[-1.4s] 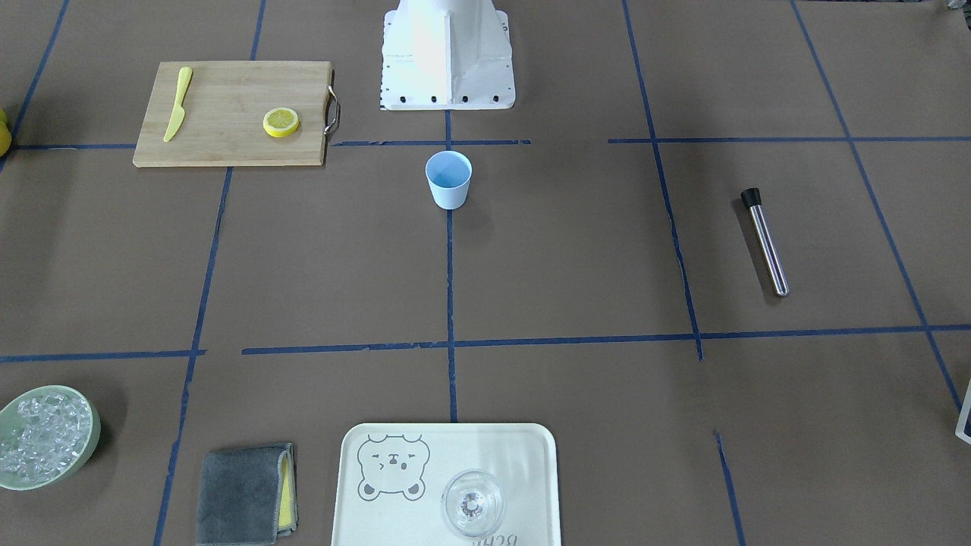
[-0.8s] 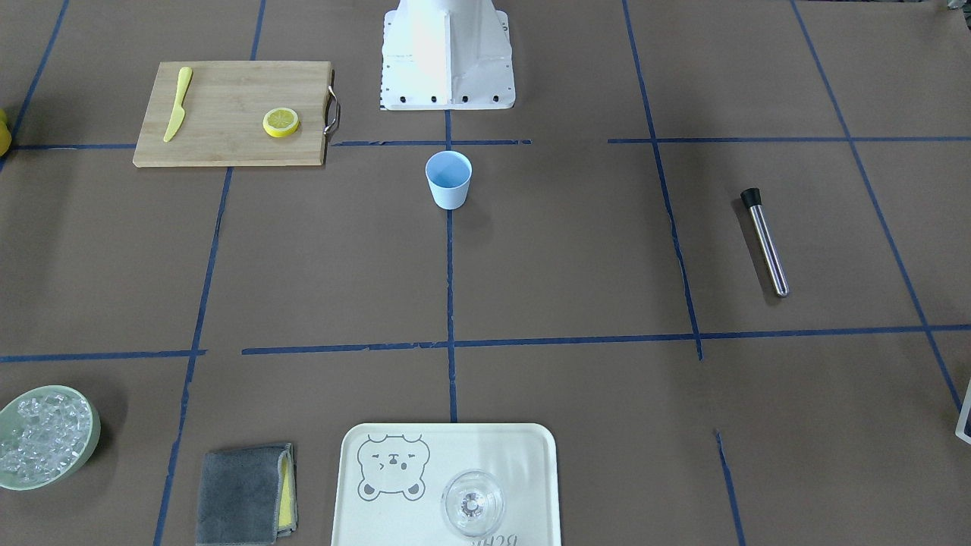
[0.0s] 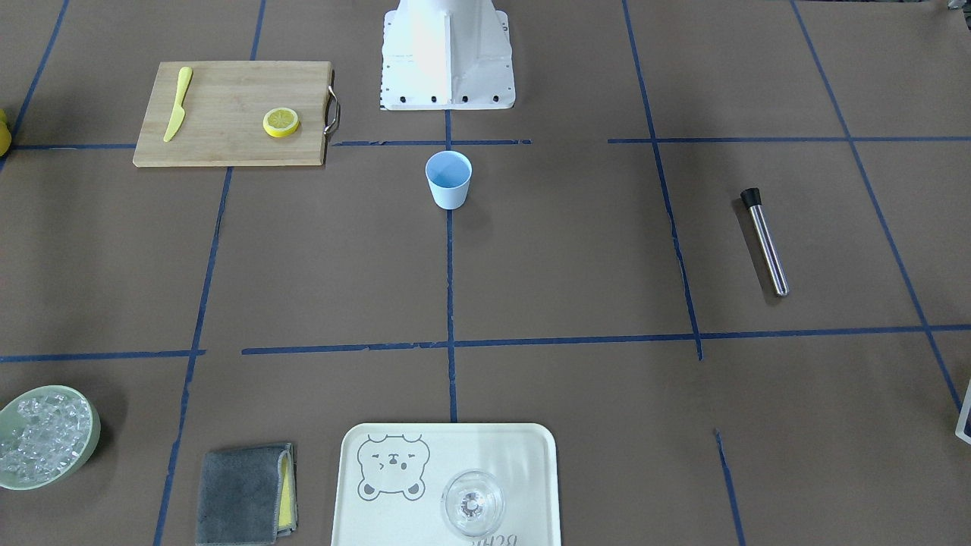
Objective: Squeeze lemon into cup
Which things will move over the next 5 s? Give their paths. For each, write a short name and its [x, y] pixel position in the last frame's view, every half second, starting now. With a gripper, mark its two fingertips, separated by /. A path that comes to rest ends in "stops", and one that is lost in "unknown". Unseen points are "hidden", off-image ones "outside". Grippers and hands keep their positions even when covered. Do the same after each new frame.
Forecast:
robot's right gripper: outside [53, 222]/outside [188, 162]/[132, 164] [279, 127]/[229, 127] [299, 120]/[251, 120] [300, 123]/[253, 123] [304, 118]/[257, 119] [304, 118]/[260, 119] [301, 120]/[265, 121] stops

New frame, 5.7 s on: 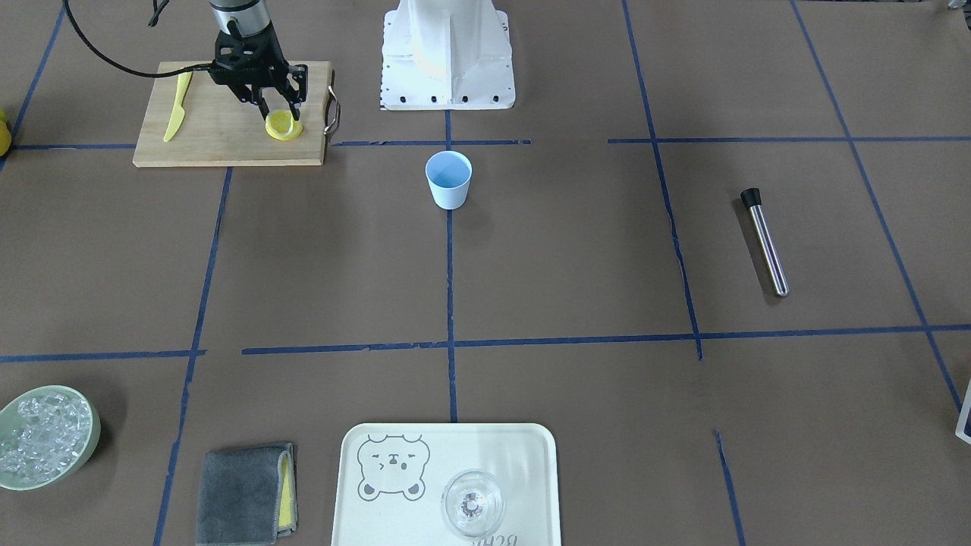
lemon slice: [279, 120] [276, 119] [273, 117] [305, 124] [369, 139] [431, 153] [439, 160] [448, 178] stops
robot's left gripper: outside outside outside outside outside outside outside outside outside outside/[943, 217] [875, 206]/[818, 205]
robot's right gripper: [296, 119]/[269, 120] [298, 114]/[270, 115] [295, 115]/[266, 115] [303, 115]/[274, 116] [393, 130]/[363, 131] [449, 150]/[418, 150] [457, 157]/[426, 156] [465, 155]/[424, 154] [461, 153]/[407, 151] [356, 176]/[294, 174] [156, 209]/[80, 215]

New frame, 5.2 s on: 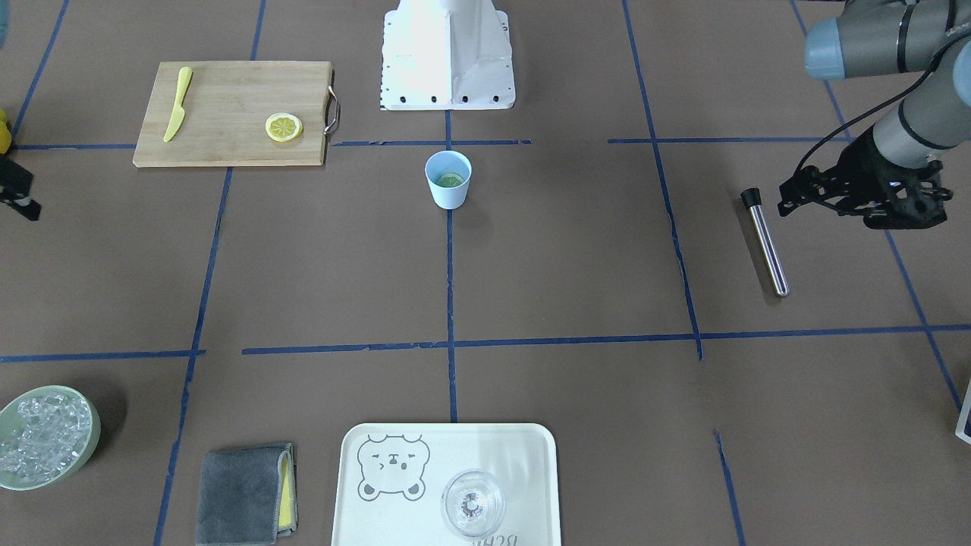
steel muddler with black tip: [765, 241] [765, 241] [765, 241] [765, 241] [759, 235] [753, 229] [747, 223] [688, 213] [624, 202] [569, 180] [513, 158]
robot's left gripper: [837, 211]/[783, 211] [800, 234]/[751, 235] [797, 252]/[749, 254] [801, 263]/[754, 265] [794, 263]/[756, 265] [778, 263]/[764, 263] [760, 248]/[744, 246] [740, 251]/[721, 247] [644, 216]/[625, 211] [541, 138]/[522, 130] [480, 125]/[462, 117]
robot's right gripper: [38, 215]/outside outside outside outside outside outside outside outside outside outside outside

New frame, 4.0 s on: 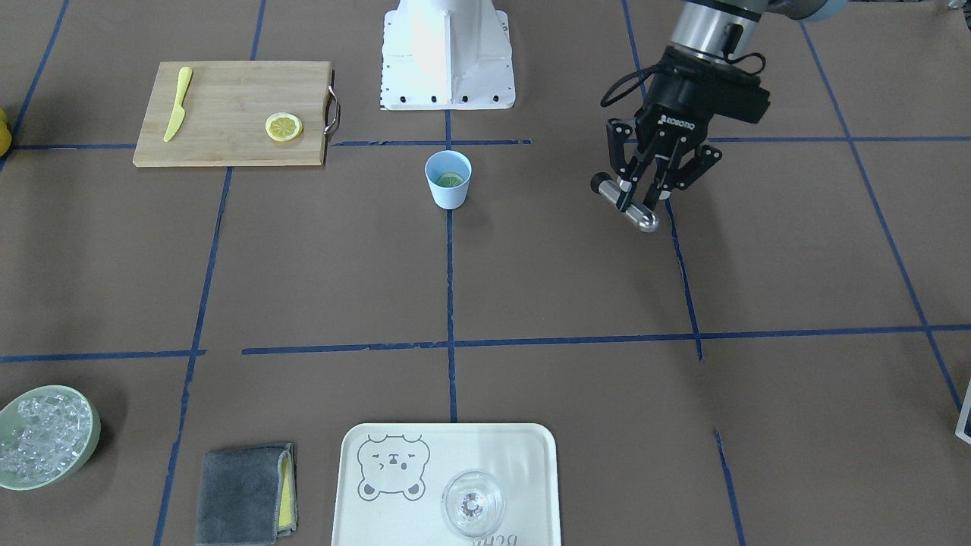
steel muddler with black tip: [624, 202] [568, 180] [513, 158] [457, 136] [454, 157] [452, 157] [449, 154] [471, 158] [561, 182] [675, 205] [748, 207]
robot's left gripper: [643, 215]/[623, 210] [540, 138]/[521, 129] [480, 125]/[461, 117] [463, 131]/[445, 124] [460, 157]/[443, 151] [460, 173]/[444, 166] [457, 154]/[440, 146] [467, 135]/[448, 125] [560, 201]/[542, 190] [730, 224]/[712, 215] [811, 228]/[792, 225]

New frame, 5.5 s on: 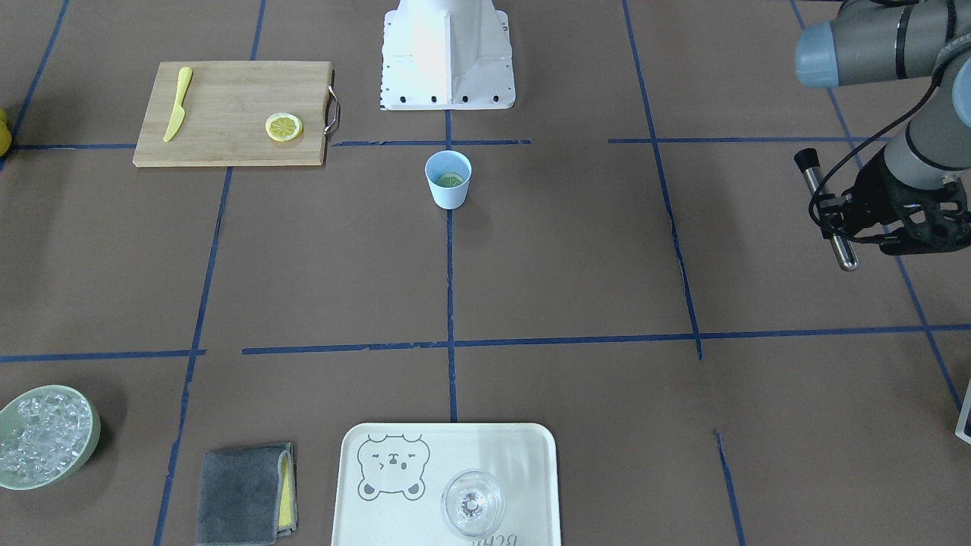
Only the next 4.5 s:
steel muddler with black tip: [825, 208] [821, 223] [816, 238] [809, 239] [802, 240] stops
robot's left gripper: [844, 232]/[826, 233] [845, 256]/[828, 257] [827, 262]/[811, 263] [820, 258]/[802, 258] [839, 259]/[785, 256] [929, 284]/[865, 279] outside outside outside outside

